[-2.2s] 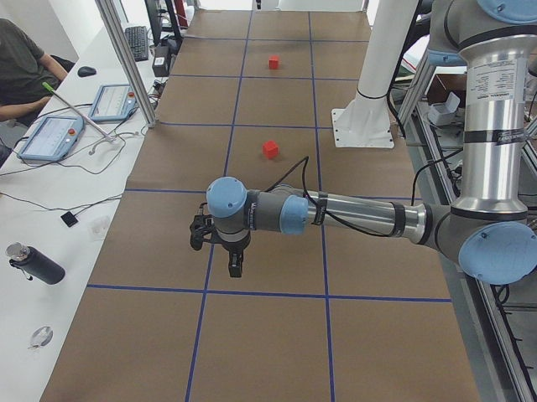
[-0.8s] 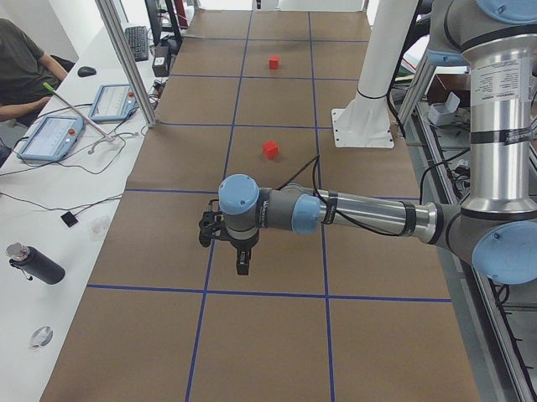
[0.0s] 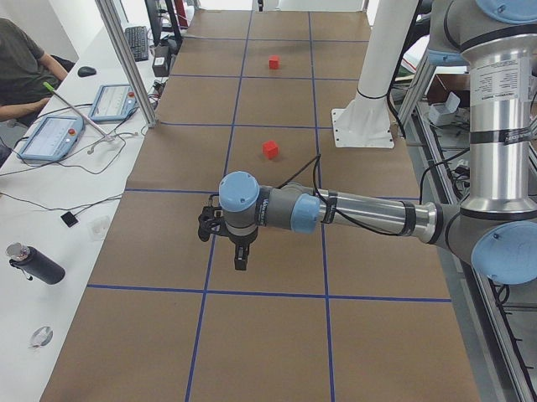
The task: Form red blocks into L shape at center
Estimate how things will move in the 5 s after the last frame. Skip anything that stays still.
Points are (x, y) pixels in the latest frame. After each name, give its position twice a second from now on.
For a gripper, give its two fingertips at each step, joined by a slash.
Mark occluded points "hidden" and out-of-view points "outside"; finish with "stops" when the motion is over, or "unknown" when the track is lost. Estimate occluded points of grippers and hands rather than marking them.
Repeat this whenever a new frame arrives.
red block: (274, 63) (274, 63) (274, 63) (274, 63) (274, 63) (273, 63) (272, 63) (270, 64) (271, 77) (273, 93) (274, 108)
robot's left gripper: (243, 264)/(247, 236) (243, 260)/(247, 231) (243, 260)/(247, 231) (243, 260)/(247, 231) (243, 260)/(247, 231) (243, 260)/(247, 231) (243, 260)/(247, 231) (243, 254)/(248, 226) (246, 250)/(250, 222) (250, 255)/(254, 226) (249, 255)/(253, 226)
robot's right gripper: (261, 11)/(262, 7) (264, 26)/(266, 20) (269, 43)/(272, 37) (273, 54)/(275, 47) (272, 60)/(273, 52) (270, 64)/(271, 57) (271, 64)/(272, 59) (268, 64)/(269, 60) (266, 86)/(268, 82) (268, 107)/(271, 102) (270, 111)/(272, 106)

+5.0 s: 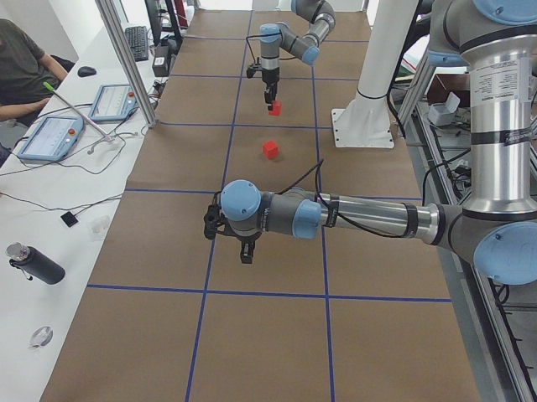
red block: (274, 108) (277, 112) (279, 115) (281, 119) (283, 120) (284, 122) (284, 122) (284, 122) (284, 122) hidden hidden
robot's left gripper: (249, 255)/(253, 226) (248, 253)/(252, 224) (248, 252)/(252, 223) (248, 249)/(252, 221) (248, 247)/(251, 218) (248, 247)/(251, 218) (246, 241)/(249, 213) (245, 205)/(243, 180) (258, 164)/(252, 145) (268, 158)/(261, 140) (272, 153)/(263, 138)
robot's right gripper: (270, 110)/(272, 106) (272, 115)/(274, 110) (274, 118)/(276, 112) (277, 122)/(279, 116) (279, 124)/(281, 118) (280, 125)/(281, 118) (278, 123)/(281, 113) (268, 94)/(272, 86) (259, 71)/(263, 63) (257, 60)/(261, 52) (259, 53)/(261, 44)

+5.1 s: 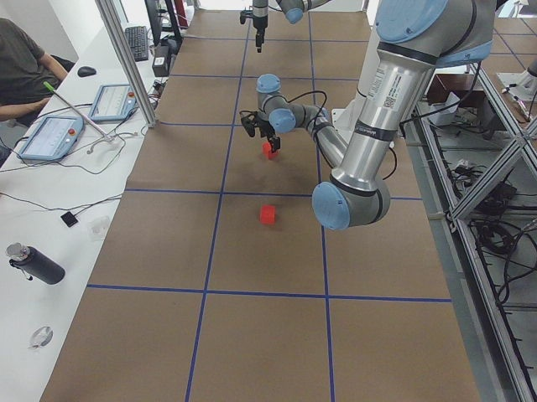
red block: (270, 149) (270, 149) (270, 149) (270, 148) (269, 142) (267, 136) (267, 128) (268, 119) (269, 118) stops
robot's left gripper: (273, 152)/(263, 138) (273, 152)/(263, 139) (274, 154)/(264, 142) (273, 154)/(264, 143) (271, 152)/(265, 145) (267, 140)/(263, 133) (263, 126)/(262, 118) (266, 121)/(266, 114) (266, 120)/(266, 113) (269, 121)/(269, 113) (270, 122)/(270, 115)

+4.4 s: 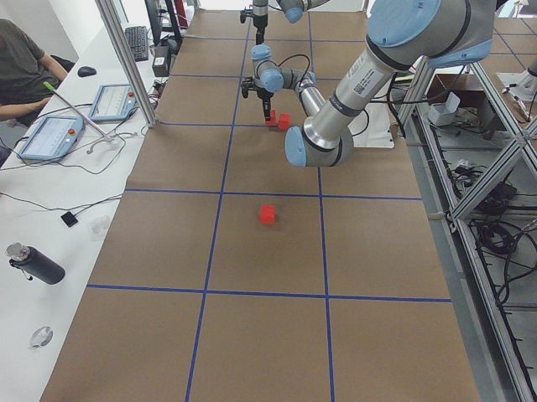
robot's left gripper: (268, 121)/(268, 113) (270, 122)/(270, 114) (271, 123)/(271, 116) (272, 124)/(272, 116) (272, 124)/(273, 116) (273, 124)/(273, 116) (273, 124)/(273, 114) (270, 125)/(270, 112) (266, 161)/(271, 146) (263, 199)/(272, 183) (261, 204)/(270, 188)

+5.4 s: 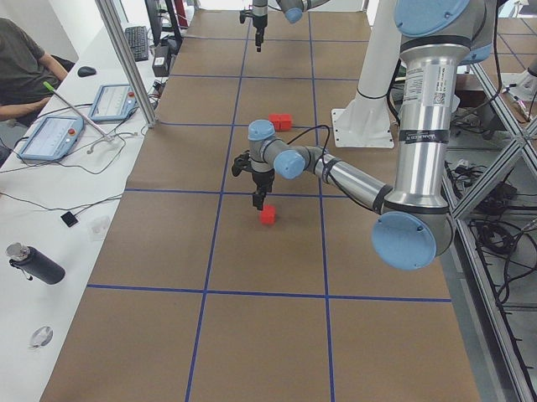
red block: (268, 214) (268, 214) (268, 214) (268, 212) (268, 208) (264, 184) (262, 157) (266, 145) (270, 133) (272, 126) (272, 126)
robot's left gripper: (260, 210)/(269, 193) (260, 217)/(266, 200) (259, 221)/(262, 204) (259, 222)/(262, 205) (264, 218)/(266, 203) (260, 192)/(261, 181) (261, 155)/(256, 147) (263, 141)/(253, 138) (274, 132)/(263, 131) (279, 129)/(268, 130) (279, 129)/(268, 129)

